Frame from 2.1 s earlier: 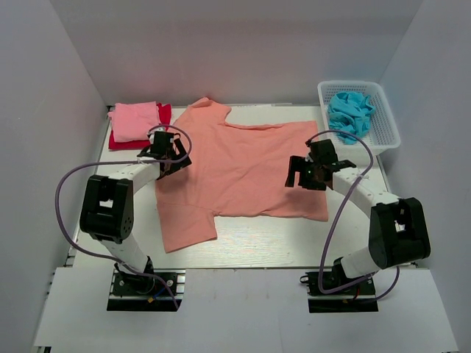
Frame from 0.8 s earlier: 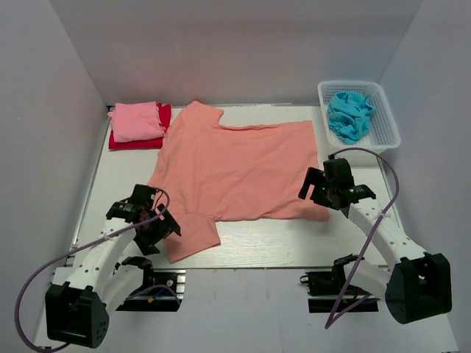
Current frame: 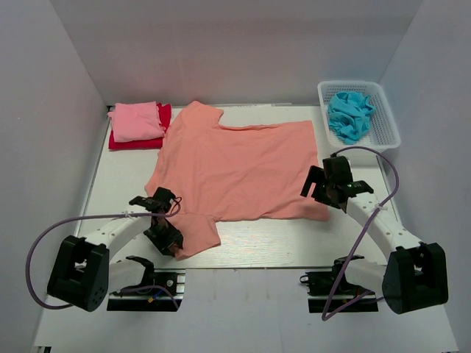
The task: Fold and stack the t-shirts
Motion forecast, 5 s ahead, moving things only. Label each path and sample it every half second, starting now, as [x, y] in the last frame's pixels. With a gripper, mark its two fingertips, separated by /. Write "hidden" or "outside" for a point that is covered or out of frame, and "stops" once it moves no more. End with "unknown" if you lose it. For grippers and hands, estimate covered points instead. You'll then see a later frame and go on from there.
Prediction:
salmon t-shirt: [230, 176] [230, 176] [230, 176] [230, 177] [234, 182] [237, 175] [235, 162] [235, 158] stops
robot's left gripper: [173, 255]/[181, 248] [177, 247]/[177, 247] [177, 246]/[177, 246] [178, 248]/[178, 248] [179, 249]/[179, 249] [195, 189]/[195, 189] [190, 154]/[190, 154] [186, 146]/[186, 146] [179, 140]/[179, 140] [174, 141]/[193, 130] [170, 179]/[189, 167]
robot's right gripper: [303, 193]/[325, 201] [310, 216]/[328, 227] [316, 213]/[332, 225] [324, 217]/[324, 217] [322, 232]/[322, 232] [320, 198]/[320, 198] [322, 176]/[322, 176] [327, 170]/[327, 170] [326, 168]/[326, 168] [309, 156]/[330, 164] [290, 174]/[310, 181]

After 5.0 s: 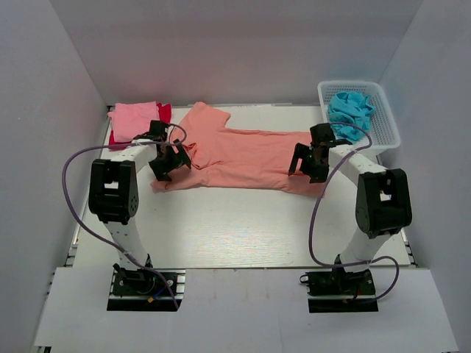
salmon t-shirt: [234, 155] [228, 178] [230, 187] [230, 187] [232, 185] [233, 183] [233, 183] [233, 183] [234, 182] [236, 180] [236, 177]
robot's left gripper: [170, 179]/[189, 167] [152, 211]/[171, 196] [161, 196]/[181, 182] [180, 199]/[200, 189] [186, 192]/[205, 182] [200, 173]/[217, 162] [197, 156]/[216, 146] [193, 191]/[213, 182] [204, 182]/[222, 172] [210, 167]/[228, 158] [207, 119]/[227, 114]
robot's right gripper: [290, 174]/[310, 181] [295, 193]/[315, 201] [294, 194]/[315, 200] [293, 192]/[314, 199] [296, 191]/[316, 199] [296, 193]/[317, 201] [300, 183]/[322, 191] [298, 188]/[319, 194] [297, 189]/[318, 195] [298, 189]/[319, 196] [301, 163]/[323, 168]

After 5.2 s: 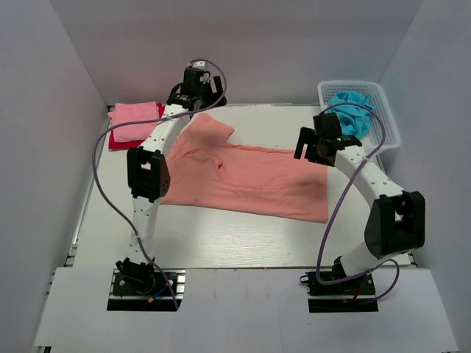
salmon t-shirt: [235, 175] [235, 175] [235, 175] [235, 175] [232, 173] [230, 171] [229, 171] [229, 171] [229, 174] [230, 182] [230, 185]
robot's left gripper: [204, 105]/[224, 101] [190, 114]/[208, 109] [198, 114]/[213, 114] [196, 118]/[196, 118] [172, 126]/[172, 126] [169, 127]/[169, 127] [178, 122]/[178, 122] [177, 110]/[177, 110] [170, 129]/[170, 129] [159, 164]/[159, 164] [146, 211]/[164, 194]
robot's right gripper: [298, 156]/[320, 161] [295, 149]/[317, 154] [295, 154]/[317, 158] [294, 151]/[316, 154] [279, 140]/[300, 143] [284, 133]/[303, 137] [295, 138]/[310, 141] [300, 141]/[300, 141] [307, 142]/[307, 142] [307, 155]/[307, 155] [305, 172]/[318, 175]

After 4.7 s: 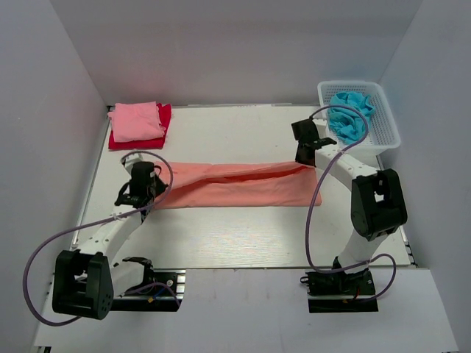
salmon t-shirt: [230, 185] [230, 185] [229, 184] [242, 185] [258, 190] [267, 194] [267, 193] [266, 187] [262, 175] stops
robot's left gripper: [159, 182]/[161, 181] [146, 199]/[163, 182] [166, 187]/[186, 176] [188, 151]/[206, 143] [262, 132]/[276, 132] [255, 99]/[272, 100] [184, 160]/[206, 154] [176, 195]/[197, 186] [194, 199]/[215, 193] [225, 234]/[245, 235] [241, 237]/[252, 239]
robot's right gripper: [308, 160]/[308, 160] [306, 165]/[328, 172] [278, 169]/[299, 170] [270, 204]/[290, 204] [258, 250]/[272, 238] [267, 214]/[290, 211] [257, 168]/[279, 169] [255, 177]/[276, 177] [241, 151]/[260, 156] [272, 191]/[294, 196] [283, 228]/[302, 232]

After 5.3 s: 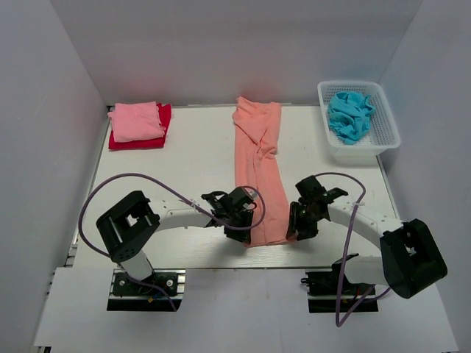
salmon t-shirt: [261, 174] [260, 180] [259, 175] [258, 159] [258, 155] [257, 152] [256, 152] [256, 152] [256, 153] [255, 161] [255, 164]
robot's left gripper: [244, 241]/[251, 242] [243, 251]/[243, 251] [251, 228]/[251, 228] [245, 173]/[245, 173] [242, 153]/[242, 153] [233, 153]/[239, 151] [217, 175]/[238, 169] [227, 194]/[240, 191] [235, 197]/[235, 197] [228, 196]/[228, 196] [228, 189]/[228, 189]
robot's right gripper: [287, 236]/[296, 238] [289, 248]/[289, 248] [286, 218]/[286, 218] [281, 171]/[281, 171] [278, 149]/[278, 149] [268, 145]/[284, 152] [273, 170]/[292, 177] [274, 190]/[288, 194] [279, 195]/[279, 195] [288, 198]/[288, 198] [289, 181]/[289, 181]

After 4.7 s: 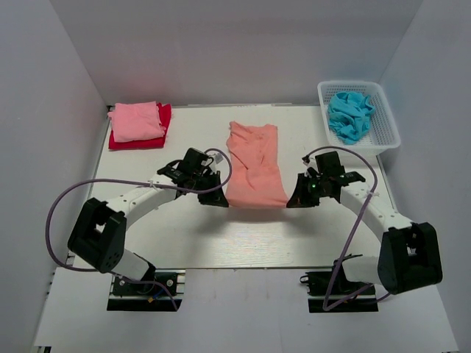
salmon t-shirt: [255, 168] [255, 162] [256, 157] [253, 151] [251, 149] [250, 149] [250, 148] [249, 146] [248, 145] [250, 146] [247, 154]
robot's left gripper: [227, 204]/[227, 204] [231, 172]/[231, 172] [228, 138]/[228, 138] [229, 128]/[229, 128] [221, 127]/[237, 119] [213, 164]/[230, 160] [222, 171]/[236, 172] [230, 172]/[236, 173] [231, 169]/[231, 169] [228, 166]/[228, 166] [223, 181]/[227, 181]
robot's right gripper: [288, 205]/[288, 205] [289, 167]/[289, 167] [284, 133]/[284, 133] [278, 125]/[278, 125] [265, 122]/[279, 127] [271, 156]/[286, 158] [269, 173]/[279, 173] [268, 167]/[275, 167] [270, 163]/[270, 163] [275, 162]/[275, 162] [275, 176]/[285, 176]

